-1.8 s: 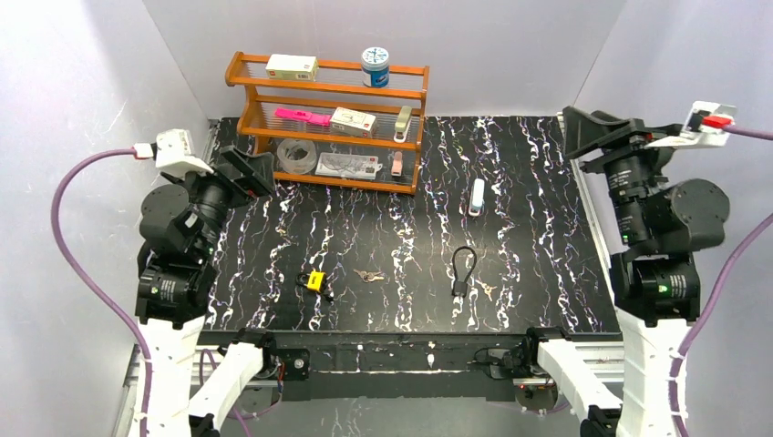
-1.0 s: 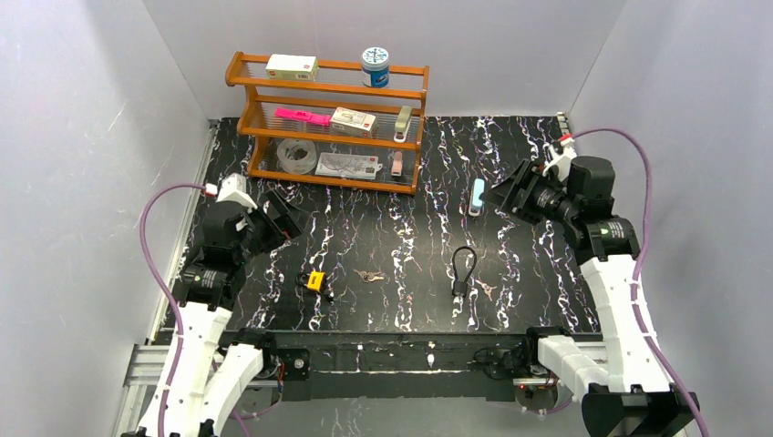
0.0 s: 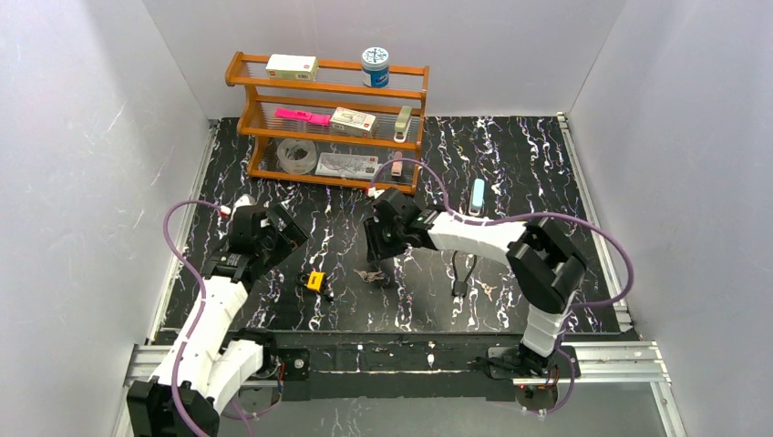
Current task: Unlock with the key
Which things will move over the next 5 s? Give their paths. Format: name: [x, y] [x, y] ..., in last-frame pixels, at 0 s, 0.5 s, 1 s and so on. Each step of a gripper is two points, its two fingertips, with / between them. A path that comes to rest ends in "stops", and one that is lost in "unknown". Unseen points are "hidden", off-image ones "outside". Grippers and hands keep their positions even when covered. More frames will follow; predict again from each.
silver keys on a ring: [370, 276] [370, 276] [370, 276] [367, 246] [364, 214] [359, 200] [358, 200] [357, 199] [352, 199] stops
robot's left gripper: [280, 255]/[306, 232] [289, 257]/[315, 236] [289, 259]/[315, 238] [291, 255]/[317, 235] [322, 215]/[339, 206] [340, 185]/[343, 185] [354, 193]/[356, 192] [355, 192]/[356, 192] [353, 187]/[353, 187] stops
robot's right gripper: [368, 259]/[378, 256] [358, 271]/[366, 267] [361, 275]/[364, 273] [356, 267]/[356, 267] [366, 204]/[366, 204] [362, 198]/[362, 198] [356, 198]/[356, 198] [355, 199]/[355, 199] [354, 202]/[356, 201] [349, 200]/[351, 198] [350, 196]/[350, 196]

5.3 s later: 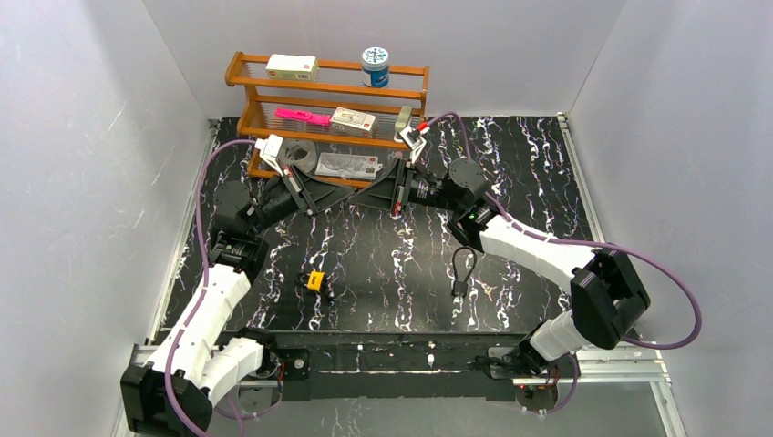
yellow padlock: [314, 281] [314, 281] [314, 281] [314, 281] [314, 281] [314, 281] [319, 280] [318, 282] [329, 274] [344, 265] [353, 262]
silver keys on a ring: [349, 203] [360, 215] [383, 236] [393, 246] [394, 248] [395, 249] [396, 249] [396, 249] [394, 255] [391, 263] [390, 268]
robot's left gripper: [352, 188]/[352, 188] [328, 194]/[343, 183] [282, 275]/[307, 249] [300, 304]/[323, 278] [303, 292]/[324, 262] [305, 291]/[318, 270] [311, 284]/[327, 273] [307, 291]/[328, 278] [315, 290]/[328, 280] [343, 272]/[355, 261] [354, 267]/[365, 255]
robot's right gripper: [351, 197]/[351, 197] [358, 211]/[358, 211] [384, 229]/[384, 229] [393, 242]/[393, 242] [394, 244]/[394, 244] [396, 244]/[396, 244] [397, 244]/[397, 244] [397, 244]/[397, 244] [397, 244]/[397, 244] [389, 259]/[389, 259] [389, 264]/[389, 264]

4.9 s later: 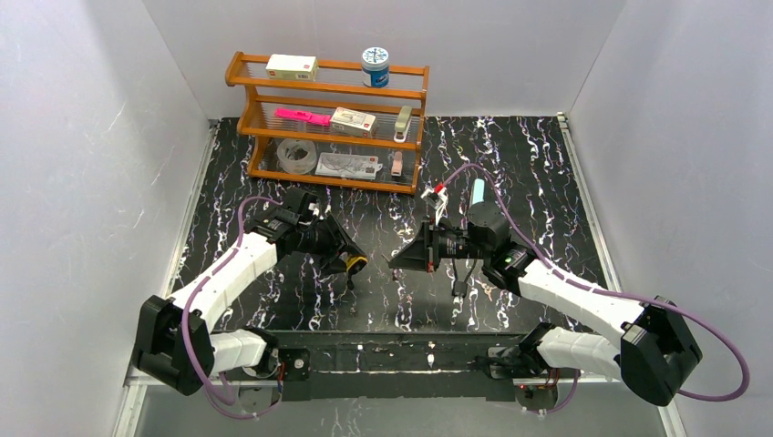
silver keys on a ring: [390, 267] [390, 272] [380, 278] [374, 278] [370, 277] [369, 276] [368, 274] [368, 273] [367, 271] [364, 266] [358, 260]
robot's right gripper: [389, 262]/[389, 262] [389, 268]/[389, 268] [381, 278]/[381, 278] [373, 274]/[373, 274] [369, 275]/[369, 275] [367, 273]/[367, 273] [366, 272]/[366, 272] [368, 270]/[368, 270] [367, 268]/[367, 268] [364, 264]/[364, 264] [360, 258]/[360, 258]

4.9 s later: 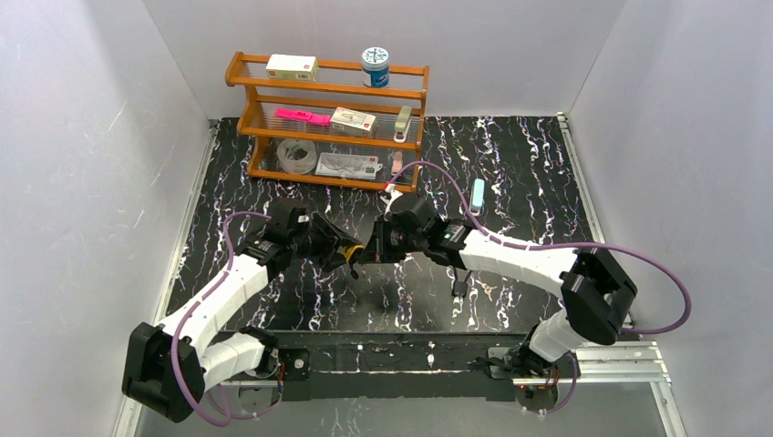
yellow padlock: [351, 252] [350, 250] [354, 250] [355, 248] [355, 247] [351, 247] [347, 246] [352, 236] [358, 222] [361, 204] [361, 200]
silver keys on a ring: [359, 261] [356, 258] [369, 251] [367, 252] [364, 255] [359, 254] [354, 254] [360, 244] [363, 233] [361, 220] [360, 217]
robot's left gripper: [352, 258]/[360, 244] [351, 255]/[358, 241] [353, 254]/[360, 240] [355, 251]/[363, 237] [356, 251]/[363, 238] [355, 250]/[362, 237] [347, 251]/[355, 238] [352, 243]/[359, 231] [360, 221]/[364, 210] [363, 208]/[364, 196] [362, 203]/[363, 192]
robot's right gripper: [360, 258]/[360, 258] [358, 255]/[358, 255] [368, 248]/[378, 249] [367, 249]/[375, 249] [362, 252]/[365, 252] [363, 253]/[363, 253] [356, 251]/[356, 251] [359, 246]/[359, 246] [362, 229]/[362, 229] [362, 217]/[362, 217] [360, 214]/[360, 214]

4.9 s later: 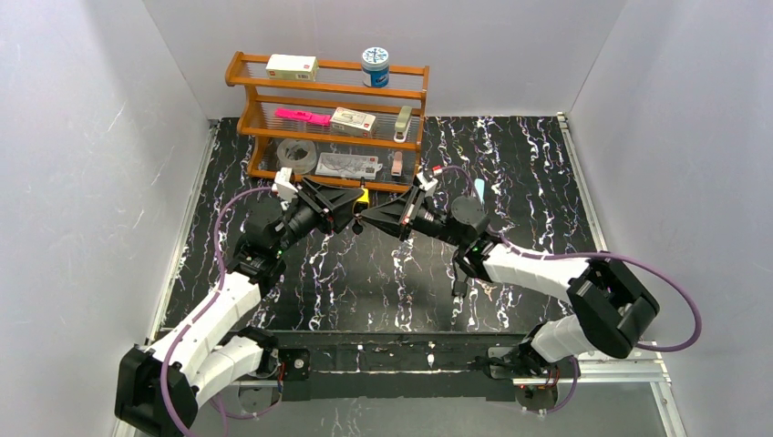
robot's left gripper: [363, 203]/[364, 191] [358, 209]/[361, 198] [355, 211]/[359, 200] [351, 214]/[355, 202] [349, 214]/[353, 202] [353, 202]/[355, 192] [355, 193]/[354, 189] [355, 198]/[355, 194] [364, 203]/[366, 198] [365, 202]/[367, 199] [360, 198]/[361, 194]

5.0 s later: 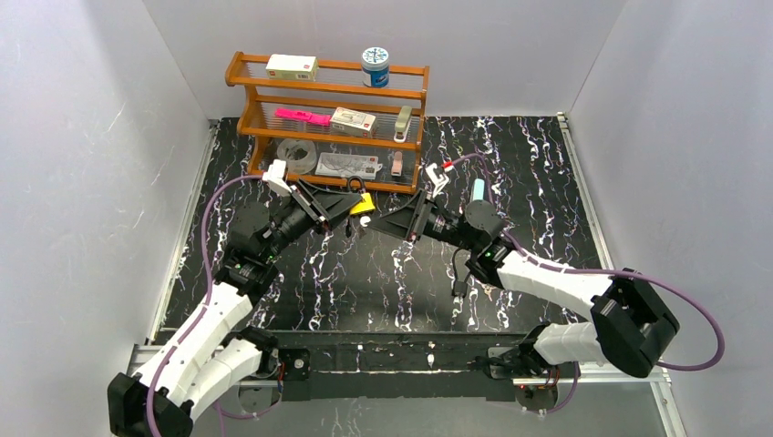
yellow padlock: [361, 202] [360, 198] [360, 198] [352, 195] [353, 193] [356, 192] [359, 191] [351, 167] [339, 135] [338, 121] [345, 135]
silver keys on a ring: [366, 223] [366, 221] [365, 218] [358, 214] [359, 213] [362, 213] [365, 214] [359, 192] [350, 163] [348, 151] [354, 164]
robot's left gripper: [359, 199]/[360, 194] [359, 196]/[359, 191] [358, 196]/[359, 192] [353, 195]/[353, 190] [349, 192]/[349, 188] [361, 189]/[361, 185] [366, 192]/[367, 189] [363, 173]/[362, 171] [349, 132]/[346, 133] [343, 112]/[338, 114] [353, 129]/[349, 131]
robot's right gripper: [368, 222]/[370, 222] [370, 219]/[371, 219] [364, 213]/[364, 213] [358, 208]/[358, 208] [357, 204]/[357, 204] [364, 205]/[364, 205] [366, 206]/[366, 206] [361, 190]/[361, 190] [349, 153]/[349, 153] [344, 137]/[344, 137] [379, 168]/[368, 177]

